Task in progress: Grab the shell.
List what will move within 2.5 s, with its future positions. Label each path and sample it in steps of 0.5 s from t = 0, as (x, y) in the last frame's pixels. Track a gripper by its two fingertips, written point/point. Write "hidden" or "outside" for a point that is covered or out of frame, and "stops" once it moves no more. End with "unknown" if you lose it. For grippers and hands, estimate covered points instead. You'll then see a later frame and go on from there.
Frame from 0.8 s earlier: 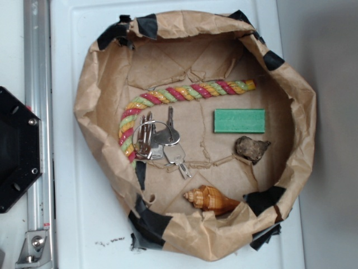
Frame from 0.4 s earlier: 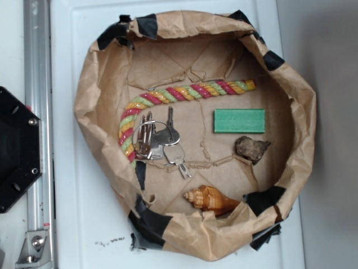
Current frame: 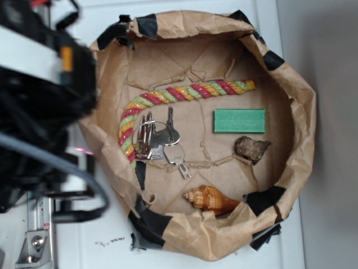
black robot gripper: (25, 126)/(70, 123) (110, 119)/(155, 125) (176, 126)/(215, 137) (186, 177)/(225, 191) (204, 182)/(238, 193) (204, 170)/(231, 177)

